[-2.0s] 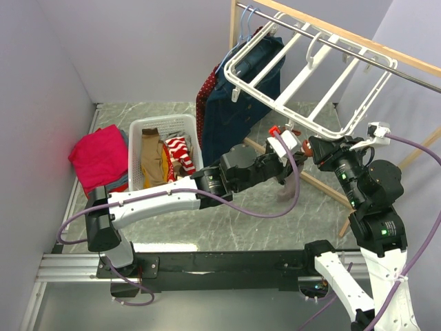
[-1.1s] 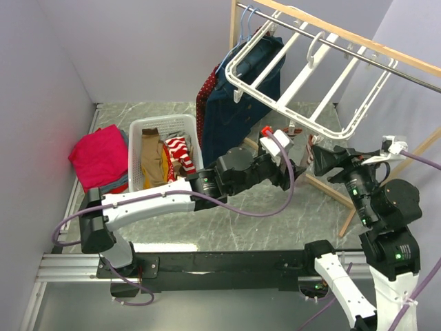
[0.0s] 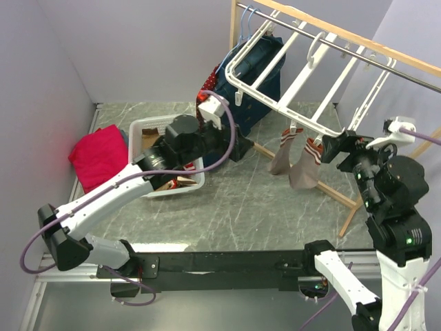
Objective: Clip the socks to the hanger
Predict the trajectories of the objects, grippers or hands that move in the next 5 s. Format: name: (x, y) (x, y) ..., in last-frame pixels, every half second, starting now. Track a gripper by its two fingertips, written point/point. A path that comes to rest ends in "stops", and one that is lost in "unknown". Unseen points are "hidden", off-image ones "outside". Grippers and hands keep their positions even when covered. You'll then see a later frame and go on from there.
white clip hanger: (311, 72) (312, 72) (313, 71) (319, 71) (325, 73) (332, 79) (340, 78) (336, 77) (334, 77) (336, 81) (337, 81)
taupe sock with striped cuff: (307, 165) (310, 165) (305, 164) (300, 165) (290, 168) (278, 159) (269, 158) (274, 161) (276, 163) (272, 162) (270, 156)
taupe sock with striped cuff: (283, 152) (285, 150) (283, 150) (280, 147) (273, 149) (269, 139) (264, 132) (264, 135) (264, 137) (262, 137) hidden
robot's left gripper: (231, 131)/(252, 142) (252, 112)/(273, 121) (251, 102)/(263, 105) (249, 97)/(264, 100) (249, 89)/(266, 93) (244, 72)/(262, 75) (235, 70)/(260, 76) (225, 99)/(250, 111) (262, 147)/(279, 169) (285, 158)/(296, 180) (286, 148)/(290, 163)
robot's right gripper: (326, 136)/(356, 141) (328, 121)/(360, 127) (318, 129)/(346, 132) (310, 138)/(336, 136) (305, 150)/(328, 145) (311, 160)/(334, 157) (305, 159)/(325, 154) (300, 148)/(316, 144) (303, 147)/(307, 146) (297, 150)/(301, 148) (291, 149)/(295, 147)

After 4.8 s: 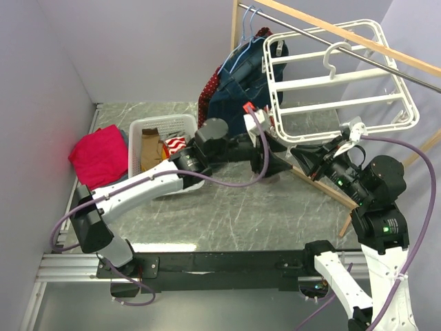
robot's left gripper: (287, 151)/(293, 168) (291, 158)/(293, 170) (292, 160)/(292, 163) (293, 156)/(294, 159) (297, 158)/(299, 161) (298, 158)/(299, 160) (292, 154)/(300, 168) (292, 150)/(300, 162) (299, 151)/(310, 165) (297, 154)/(301, 158) (296, 156)/(299, 159)
robot's right gripper: (292, 149)/(296, 147) (290, 149)/(294, 147) (290, 150)/(293, 147) (292, 155)/(304, 149) (302, 149)/(313, 148) (306, 147)/(311, 147) (307, 149)/(311, 148) (305, 148)/(309, 148) (305, 148)/(308, 149) (304, 150)/(308, 150) (302, 148)/(312, 149)

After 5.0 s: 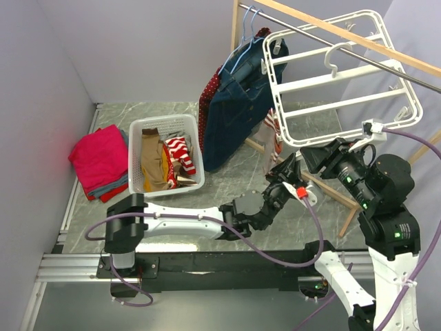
robot's left gripper: (296, 156)/(299, 159) (293, 150)/(297, 153) (296, 154)/(299, 157) (294, 154)/(297, 157) (291, 153)/(294, 156) (288, 151)/(296, 159) (255, 143)/(279, 163) (171, 143)/(196, 143) (146, 144)/(164, 141) (153, 150)/(154, 150) (146, 130)/(146, 129)
robot's right gripper: (302, 148)/(313, 148) (293, 147)/(307, 145) (291, 146)/(305, 144) (299, 145)/(314, 145) (291, 145)/(302, 144) (296, 144)/(298, 144) stops

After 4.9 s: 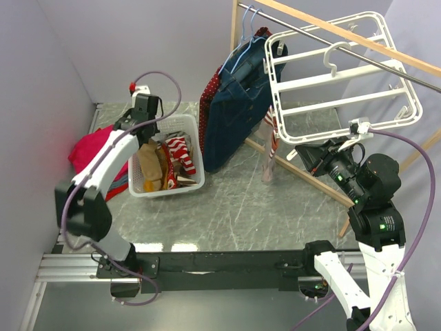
brown sock: (150, 159) (156, 168) (157, 167) (158, 166) (156, 151) (187, 136) (233, 153) (265, 179) (264, 178) (268, 178) (270, 180)
robot's left gripper: (146, 131)/(146, 131) (162, 176)/(174, 177) (166, 150)/(182, 150) (171, 149)/(177, 149) (166, 135)/(166, 135) (179, 102)/(179, 102) (250, 150)/(250, 151) (273, 167)/(273, 167) (273, 162)/(273, 162) (277, 161)/(277, 161) (279, 164)/(279, 164)

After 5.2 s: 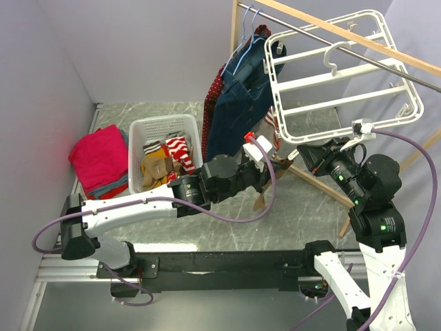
taupe sock with striped cuff: (271, 156) (270, 156) (269, 154) (270, 154) (278, 158) (278, 167) (272, 163) (274, 160) (271, 159) (275, 153) (270, 152)
taupe sock with striped cuff: (265, 129) (265, 129) (264, 129) (263, 129) (269, 134) (271, 144) (267, 140) (268, 137) hidden hidden (263, 139)
brown sock: (270, 181) (270, 179) (270, 176) (282, 172) (301, 170) (296, 189) (291, 181) (295, 176) (293, 174) (297, 176) (287, 173)
robot's left gripper: (280, 165)/(280, 165) (282, 160)/(282, 160) (285, 156)/(285, 156) (277, 156)/(281, 160) (270, 143)/(285, 154) (273, 132)/(287, 140) (265, 127)/(280, 134) (274, 136)/(290, 149) (279, 143)/(295, 153) (261, 127)/(279, 133) (255, 122)/(274, 127)
robot's right gripper: (300, 145)/(303, 145) (300, 146)/(303, 145) (296, 147)/(308, 147) (308, 151)/(325, 151) (328, 153)/(348, 157) (326, 142)/(345, 145) (324, 142)/(329, 142) (321, 145)/(321, 145) (335, 152)/(352, 155) (330, 148)/(352, 152) (324, 145)/(341, 145)

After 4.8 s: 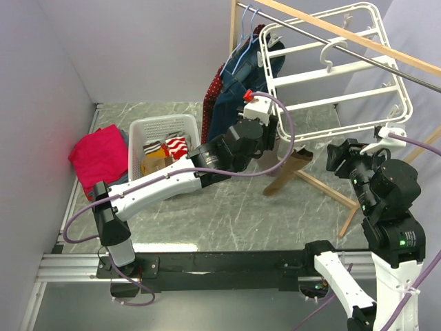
white clip hanger: (333, 73) (335, 76) (334, 75) (333, 75) (332, 77) (330, 84) (327, 86) (328, 87) (334, 88) (330, 88) (329, 89)
taupe sock with striped cuff: (269, 152) (270, 153) (266, 151) (263, 150) (260, 149) (254, 150) (249, 150) (250, 149) (252, 148) hidden hidden
taupe sock with striped cuff: (264, 138) (263, 140) (259, 139) (257, 138) (253, 137) (247, 138) (244, 136) hidden (245, 141) hidden (245, 140)
brown sock: (288, 172) (285, 176) (281, 173) (282, 172) (276, 169) (267, 170) (260, 166) (270, 173) (276, 177) (257, 171) (260, 171)
robot's left gripper: (256, 122)/(274, 127) (254, 120)/(272, 125) (251, 117)/(269, 122) (249, 116)/(267, 120) (244, 112)/(262, 116) (232, 107)/(257, 115) (240, 125)/(256, 144) (280, 156)/(286, 172) (286, 148)/(293, 163) (264, 140)/(280, 160) (280, 140)/(295, 156)
robot's right gripper: (330, 145)/(348, 147) (312, 146)/(328, 145) (314, 140)/(327, 140) (320, 138)/(328, 138) (311, 141)/(315, 141) (298, 145)/(302, 143) (291, 144)/(294, 142) (288, 145)/(292, 143) (290, 146)/(293, 144) stops

